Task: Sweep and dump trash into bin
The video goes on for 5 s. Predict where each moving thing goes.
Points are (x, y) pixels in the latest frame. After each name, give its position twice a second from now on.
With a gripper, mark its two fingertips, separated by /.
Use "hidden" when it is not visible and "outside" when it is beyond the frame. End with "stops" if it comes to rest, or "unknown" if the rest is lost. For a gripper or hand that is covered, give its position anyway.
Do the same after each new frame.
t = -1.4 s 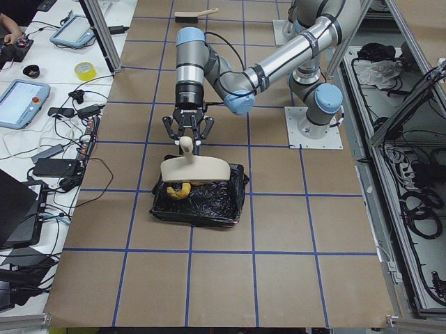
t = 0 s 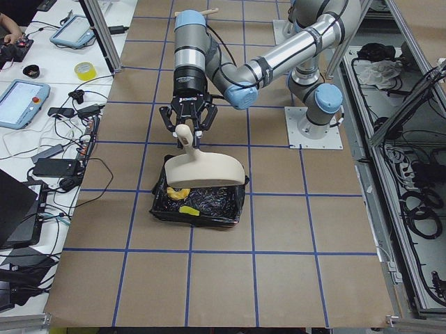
beige dustpan: (203, 167) (190, 168) (178, 158) (165, 141) (161, 120) (163, 101) (168, 99) (173, 98) (177, 99) (180, 101) (180, 103)
robot's left gripper: (182, 151)/(195, 151) (177, 156)/(189, 156) (154, 149)/(167, 152) (143, 137)/(153, 141) (146, 128)/(155, 131) (154, 113)/(163, 115) (161, 116)/(168, 116) (166, 116)/(173, 116) (170, 116)/(177, 116) (171, 117)/(177, 118) (162, 112)/(180, 113)

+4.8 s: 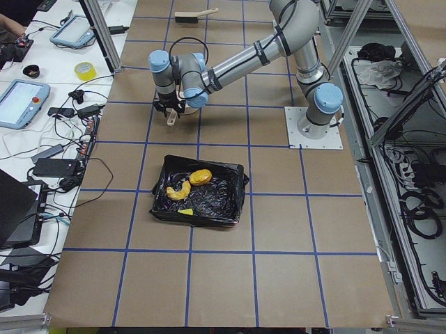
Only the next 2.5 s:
robot's left gripper: (168, 116)/(179, 117) (161, 107)/(180, 106) (166, 88)/(185, 83) (176, 68)/(191, 59) (195, 59)/(202, 46) (208, 54)/(210, 39)

